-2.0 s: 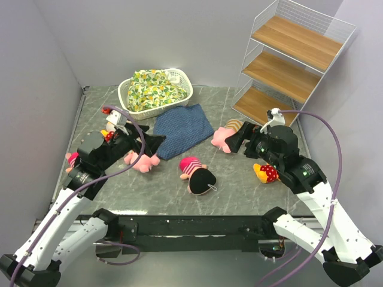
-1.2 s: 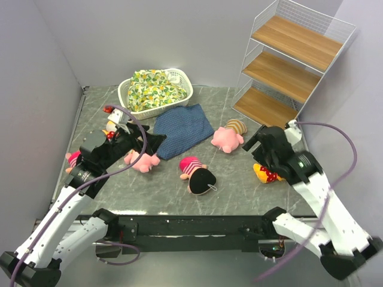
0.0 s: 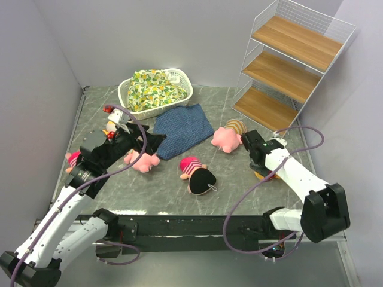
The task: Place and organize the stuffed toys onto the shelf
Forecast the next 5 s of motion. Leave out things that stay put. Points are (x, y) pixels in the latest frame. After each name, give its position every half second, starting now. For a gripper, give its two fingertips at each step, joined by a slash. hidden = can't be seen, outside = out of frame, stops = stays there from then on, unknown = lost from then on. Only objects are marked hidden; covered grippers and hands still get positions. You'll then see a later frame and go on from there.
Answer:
yellow bear plush in red dotted shirt: (271, 169) (264, 161) (257, 148) (246, 121) (248, 83) (279, 28) (295, 11) (286, 17) (284, 21) stops
robot's left gripper: (149, 126)/(165, 134) (149, 126)/(165, 134) (150, 127)/(166, 135) (149, 127)/(165, 135) (149, 127)/(165, 135) (148, 127)/(165, 135) (148, 127)/(164, 135) (148, 127)/(164, 135) (149, 127)/(165, 135) (147, 126)/(164, 134) (135, 125)/(155, 127)
robot's right gripper: (260, 171)/(265, 173) (254, 165)/(254, 165) (254, 154)/(254, 154) (245, 133)/(245, 133) (249, 96)/(249, 96) (279, 50)/(279, 50) (293, 31)/(293, 31) (282, 36)/(283, 36) (278, 33)/(289, 32) (276, 30)/(300, 30) (278, 46)/(299, 53)

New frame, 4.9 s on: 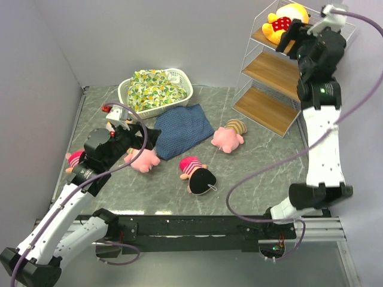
yellow bear plush in red dotted shirt: (116, 135) (116, 135) (116, 135) (116, 135) (117, 134) (113, 130) (129, 135) (139, 143) (143, 142) (141, 139) (149, 142)
robot's left gripper: (141, 125)/(160, 129) (118, 140)/(138, 131) (89, 157)/(102, 139) (97, 157)/(106, 140) (109, 147)/(110, 145) (100, 139)/(100, 139) (115, 144)/(115, 144) (126, 154)/(126, 154) (128, 152)/(128, 152) (126, 151)/(126, 151) (124, 149)/(124, 148)
robot's right gripper: (284, 34)/(307, 39) (229, 103)/(244, 106) (218, 135)/(231, 135) (215, 139)/(228, 138) (216, 140)/(229, 138) (214, 142)/(226, 139) (191, 152)/(203, 147) (141, 172)/(152, 157) (128, 170)/(138, 154) (126, 162)/(135, 148) (127, 152)/(127, 152)

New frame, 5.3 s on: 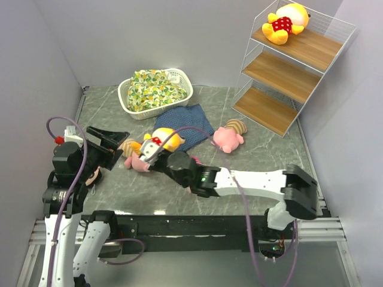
yellow bear plush in red dotted shirt: (160, 143) (203, 107) (246, 59) (308, 21) (311, 29) (317, 33) (318, 35) stops
robot's left gripper: (122, 149)/(128, 133) (123, 139)/(137, 129) (117, 140)/(134, 135) (115, 138)/(133, 133) stops
robot's right gripper: (149, 149)/(149, 149) (194, 115)/(194, 115) (241, 61)/(241, 61) (298, 22)/(298, 22) (298, 30)/(298, 30) (304, 36)/(318, 32) (305, 43)/(324, 40) (306, 47)/(324, 44) (301, 48)/(327, 44) (309, 45)/(322, 45) (301, 47)/(307, 47)

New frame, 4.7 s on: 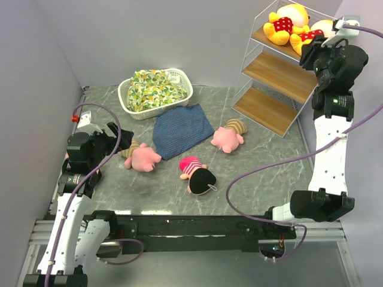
pink frog plush in striped shirt: (229, 136) (229, 136) (229, 136) (229, 136) (229, 136) (229, 133) (218, 118) (198, 135) (182, 154) (182, 156) (177, 133)
robot's left gripper: (114, 137)/(132, 132) (113, 137)/(131, 132) (111, 138)/(129, 132) (109, 140)/(127, 133) (109, 141)/(127, 134) (110, 142)/(128, 135) (113, 140)/(131, 134) (135, 126)/(151, 133) (160, 140)/(164, 163) (166, 154)/(166, 155) (164, 137)/(164, 137)
robot's right gripper: (304, 45)/(311, 45) (302, 48)/(309, 48) (270, 59)/(283, 58) (227, 122)/(237, 122) (218, 146)/(235, 142) (219, 147)/(229, 139) (222, 131)/(224, 130) (200, 138)/(201, 136) (188, 153)/(189, 152) (186, 156)/(187, 154) (198, 137)/(210, 124)

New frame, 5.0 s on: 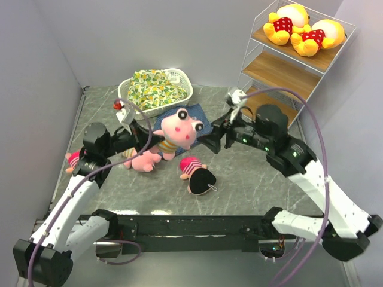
pink frog plush in striped shirt: (177, 133) (176, 127) (176, 124) (176, 125) (175, 124) (175, 122) (188, 122) (236, 111) (256, 87) (259, 78) (261, 59)
robot's left gripper: (164, 137)/(164, 137) (165, 130)/(165, 130) (165, 129)/(165, 129) (165, 129)/(165, 129) (164, 129)/(165, 129) (163, 127)/(163, 127) (161, 125)/(168, 120) (151, 123)/(164, 121) (136, 124)/(153, 124) (133, 122)/(151, 123) (131, 122)/(149, 123)
robot's right gripper: (198, 137)/(210, 124) (184, 153)/(191, 136) (169, 158)/(174, 143) (171, 155)/(176, 142) (168, 152)/(174, 143) (170, 146)/(171, 145) (186, 138)/(186, 138) (228, 115)/(228, 115) (253, 87)/(253, 87) (257, 77)/(257, 77) (258, 57)/(258, 57)

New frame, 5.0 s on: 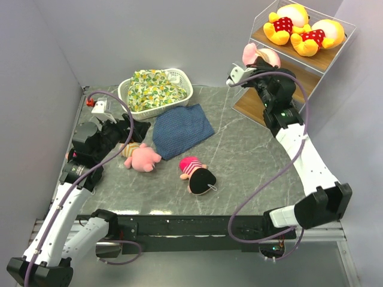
pink frog plush in striped shirt: (139, 155) (139, 155) (139, 155) (139, 155) (139, 155) (139, 155) (139, 155) (139, 155) (139, 155) (142, 156) (153, 142)
robot's left gripper: (131, 122)/(149, 123) (131, 122)/(149, 124) (131, 122)/(149, 124) (131, 122)/(150, 124) (131, 122)/(150, 124) (124, 122)/(143, 120) (114, 142)/(130, 128) (112, 169)/(121, 151) (129, 159)/(143, 146) (136, 161)/(150, 156) (153, 149)/(153, 149)
robot's right gripper: (258, 58)/(258, 58) (260, 67)/(260, 67) (258, 68)/(258, 68) (256, 68)/(256, 68) (253, 70)/(257, 59) (230, 82)/(240, 67) (221, 99)/(233, 97) (218, 139)/(228, 139) (215, 144)/(226, 143) (216, 145)/(228, 142) (213, 144)/(225, 136)

